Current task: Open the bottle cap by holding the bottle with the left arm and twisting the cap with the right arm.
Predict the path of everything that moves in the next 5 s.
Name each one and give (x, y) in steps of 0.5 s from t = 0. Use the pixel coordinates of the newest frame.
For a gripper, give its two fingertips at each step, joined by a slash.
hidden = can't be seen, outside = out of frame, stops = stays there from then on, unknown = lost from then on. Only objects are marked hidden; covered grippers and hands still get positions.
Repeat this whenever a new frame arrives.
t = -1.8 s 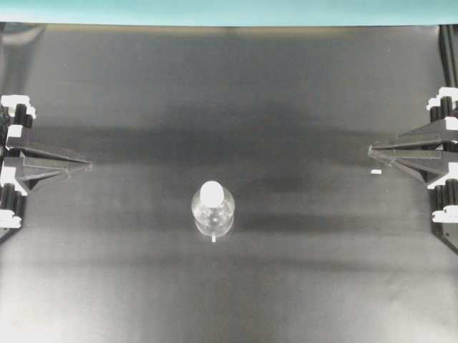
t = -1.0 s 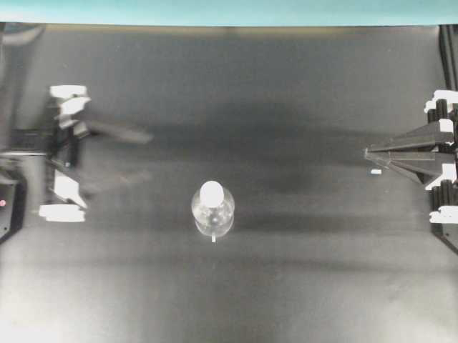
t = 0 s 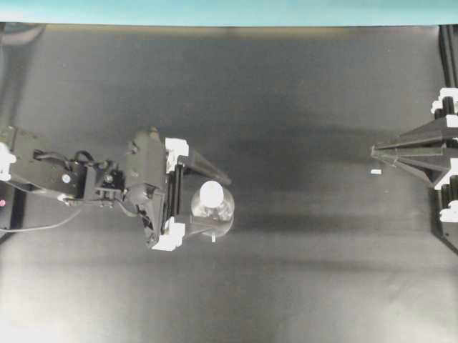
robot's left gripper: (241, 170)/(239, 221) (236, 189)/(234, 235) (232, 197)/(230, 238) (234, 198)/(231, 237) (234, 199)/(231, 237) (233, 201)/(230, 240) (233, 203)/(230, 242) stops
robot's right gripper: (380, 155)/(380, 146) (380, 154)/(380, 145) (379, 155)/(379, 147) (360, 172)/(362, 156) (308, 194)/(321, 148) (228, 206)/(257, 166) (195, 212)/(229, 177) (205, 207)/(223, 188) (204, 209)/(220, 189) (201, 222)/(229, 185) (205, 216)/(226, 188)

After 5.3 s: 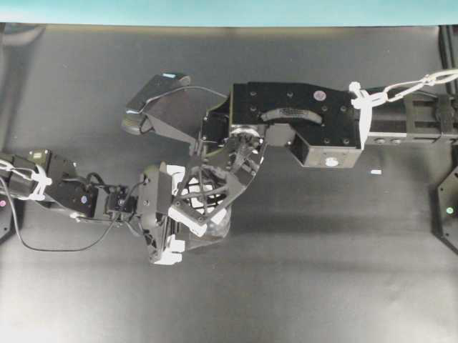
robot's right gripper: (205, 213)/(224, 187) (206, 211)/(215, 187) (218, 213)/(208, 188) (229, 214)/(214, 191) (228, 211)/(214, 188) (229, 223)/(213, 175) (206, 207)/(230, 163) (194, 213)/(231, 179) (192, 214)/(228, 182) (202, 209)/(221, 190) (205, 210)/(219, 187)

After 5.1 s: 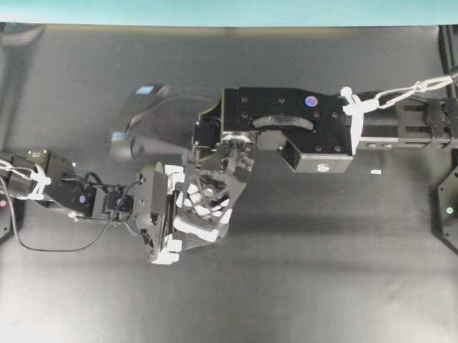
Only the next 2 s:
robot's right gripper: (206, 211)/(218, 187) (213, 214)/(209, 187) (215, 211)/(203, 187) (215, 211)/(203, 186) (219, 221)/(201, 185)

